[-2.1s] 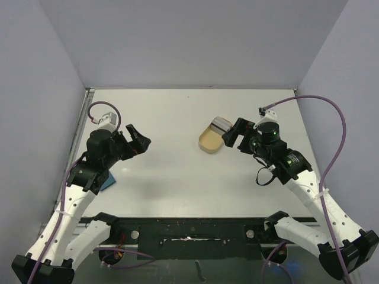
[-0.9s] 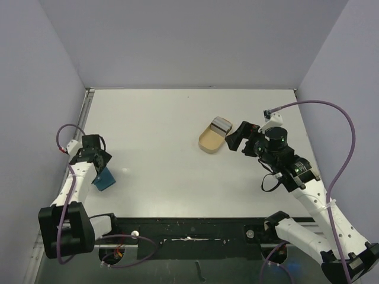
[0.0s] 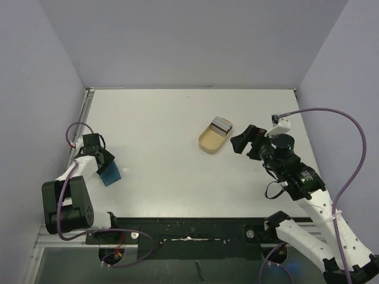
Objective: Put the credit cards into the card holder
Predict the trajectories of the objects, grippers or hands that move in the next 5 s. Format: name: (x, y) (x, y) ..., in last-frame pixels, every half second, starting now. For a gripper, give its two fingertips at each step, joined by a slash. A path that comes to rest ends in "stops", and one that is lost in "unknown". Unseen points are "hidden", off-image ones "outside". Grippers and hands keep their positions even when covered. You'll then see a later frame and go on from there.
blue card holder: (109, 173) (139, 175) (146, 176) (153, 174) (161, 172) (172, 174) (181, 180) stops
robot's left gripper: (107, 167)/(112, 161) (141, 166)/(146, 161) (138, 166)/(143, 160) (135, 184)/(139, 179) (145, 176)/(147, 174) (163, 171)/(163, 171) (173, 174)/(173, 174) (153, 152)/(159, 149) (134, 155)/(145, 148) (132, 160)/(143, 152) (140, 169)/(149, 161)
robot's right gripper: (232, 138)/(251, 143) (233, 140)/(252, 146) (232, 141)/(251, 147) (229, 142)/(248, 148) (226, 145)/(246, 148) (221, 149)/(240, 150) (204, 165)/(218, 158) (191, 177)/(198, 170) (180, 179)/(183, 172) (182, 181)/(185, 174) (185, 176)/(185, 176)

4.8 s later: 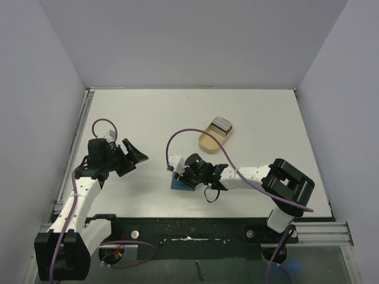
blue card holder: (184, 181) (185, 179) (184, 179) (179, 182) (176, 183) (174, 184) (172, 186) (173, 185) (174, 188) stops
robot's left gripper: (137, 166)/(147, 157) (146, 173)/(153, 165) (159, 182)/(165, 175) (165, 180)/(170, 173) (167, 179)/(167, 179) (166, 178)/(166, 178) (165, 181)/(165, 181) (165, 180)/(165, 180) (166, 183)/(166, 183) stops
robot's right gripper: (183, 179)/(185, 176) (186, 175)/(186, 175) (185, 176)/(185, 176) (180, 178)/(180, 178) (179, 178)/(179, 178) (177, 183)/(181, 180) (171, 185)/(177, 180) (176, 181)/(179, 179) (189, 177)/(192, 175) (174, 185)/(181, 179) (176, 187)/(179, 184)

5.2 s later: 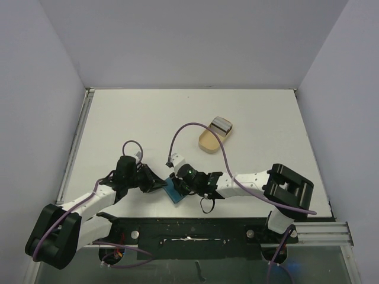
blue card holder: (175, 190) (175, 189) (176, 193) (178, 191) (178, 190) (180, 185) (180, 183) (180, 181) (183, 181) (185, 180) (187, 180)
robot's left gripper: (167, 184)/(167, 184) (167, 184)/(167, 184) (168, 187)/(168, 187) (170, 183)/(171, 183) (171, 183)/(171, 183) (168, 180)/(172, 176) (163, 171)/(170, 166) (162, 178)/(169, 173) (163, 182)/(169, 176) (166, 182)/(172, 177) (172, 182)/(176, 178)
robot's right gripper: (176, 186)/(177, 185) (177, 185)/(177, 185) (195, 179)/(195, 179) (181, 182)/(187, 178) (186, 184)/(188, 182) (190, 175)/(190, 175) (187, 174)/(187, 174) (184, 171)/(184, 171) (202, 174)/(202, 174) (210, 178)/(210, 178) (211, 178)/(211, 178)

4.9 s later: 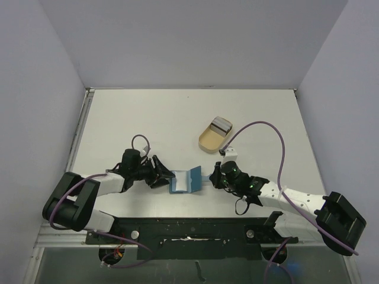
blue card holder: (186, 180) (190, 179) (192, 181) (193, 183) (198, 183) (201, 183) (203, 183) (201, 183) (199, 182) (195, 181) (194, 182)
robot's left gripper: (170, 181)/(175, 176) (175, 178)/(178, 175) (176, 180)/(179, 176) (173, 183)/(177, 180) (181, 185)/(184, 181) (185, 182)/(186, 179) (188, 181)/(189, 179) (191, 181)/(193, 179) (190, 180)/(190, 180) (185, 177)/(185, 177) (183, 181)/(183, 181)
robot's right gripper: (211, 177)/(211, 177) (211, 178)/(211, 178) (216, 186)/(216, 186) (216, 186)/(216, 186) (215, 185)/(215, 185) (215, 185)/(215, 185) (215, 185)/(215, 185) (215, 185)/(215, 185) (215, 185)/(215, 185) (203, 172)/(212, 171) (190, 178)/(203, 175)

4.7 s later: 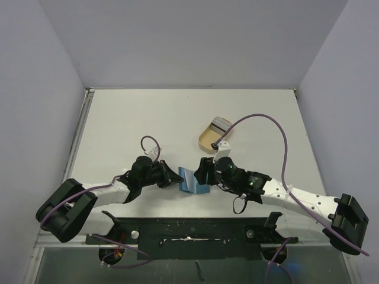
robot's left gripper: (184, 179)/(184, 179) (183, 183)/(183, 183) (183, 183)/(183, 183) (182, 183)/(183, 183) (183, 183)/(183, 183) (183, 183)/(183, 183) (183, 182)/(183, 182) (181, 184)/(182, 183) (177, 184)/(177, 184) stops
robot's right gripper: (196, 173)/(206, 172) (188, 181)/(202, 178) (184, 187)/(199, 183) (186, 187)/(200, 184) (194, 188)/(209, 184) (190, 176)/(203, 173) (192, 177)/(197, 176) (195, 182)/(199, 181) (198, 184)/(202, 183) (196, 175)/(203, 173) (205, 131)/(217, 126)

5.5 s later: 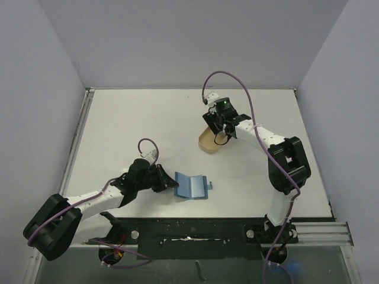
robot's right gripper: (215, 125)/(228, 117) (216, 128)/(227, 119) (218, 125)/(228, 117) (217, 127)/(228, 118) (219, 126)/(226, 120) (220, 125)/(225, 121) (221, 124)/(224, 121) (222, 124)/(224, 122) (221, 123)/(221, 123) (216, 125)/(216, 125) (193, 162)/(193, 162)

